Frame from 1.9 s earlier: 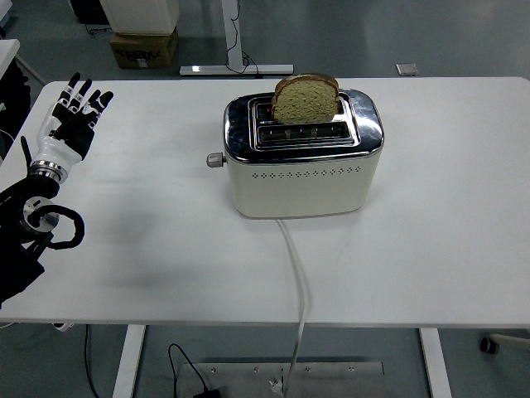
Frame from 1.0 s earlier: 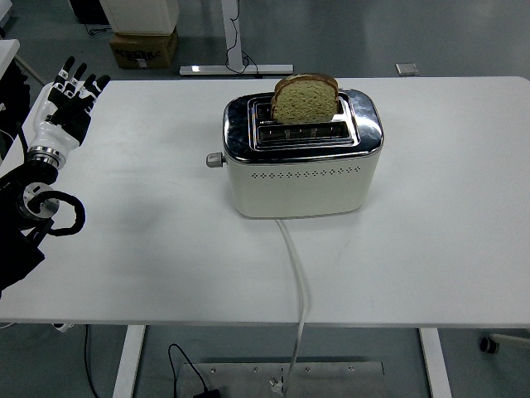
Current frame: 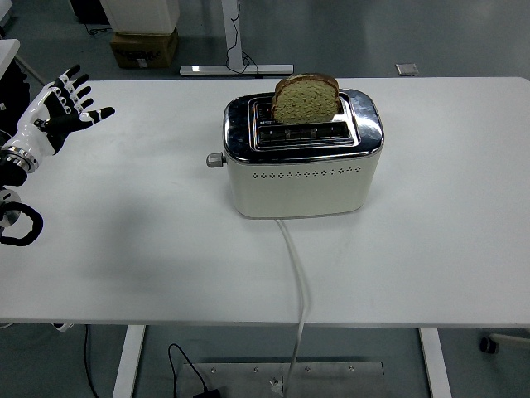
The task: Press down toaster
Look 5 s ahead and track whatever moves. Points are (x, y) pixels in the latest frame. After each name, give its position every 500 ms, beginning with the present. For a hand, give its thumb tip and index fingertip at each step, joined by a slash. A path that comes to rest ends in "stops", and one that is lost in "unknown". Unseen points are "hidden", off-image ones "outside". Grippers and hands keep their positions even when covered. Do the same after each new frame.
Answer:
black and white robot hand: (113, 110)/(79, 66) (109, 122)/(82, 66) (121, 137)/(110, 66) (136, 165)/(144, 90) (144, 195)/(170, 123) (154, 209)/(190, 141) (160, 227)/(203, 163) (157, 222)/(200, 158) (159, 218)/(201, 153) (164, 220)/(207, 155) (169, 224)/(212, 159)

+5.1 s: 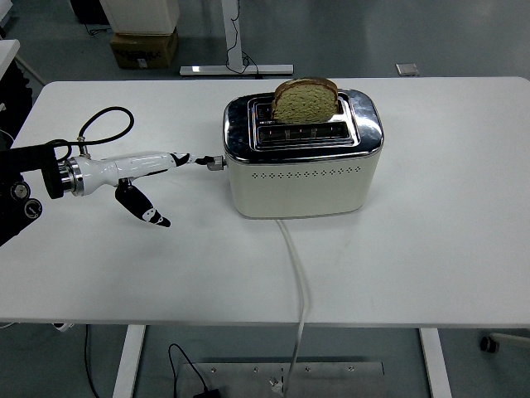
slice of bread: (305, 107) (305, 113) (305, 119) (305, 124) (304, 116) (303, 104) stops
silver toaster lever: (215, 163) (216, 167) (218, 173) (219, 179) (218, 172) (215, 160) stops
black and white robot hand: (170, 225)/(213, 160) (171, 230)/(213, 165) (176, 236)/(218, 172) (179, 244)/(220, 179) (177, 250)/(218, 186) (169, 248)/(207, 184) (145, 213)/(168, 146) (114, 152)/(112, 83) (104, 95)/(75, 37) (99, 75)/(59, 33) (120, 76)/(82, 45)

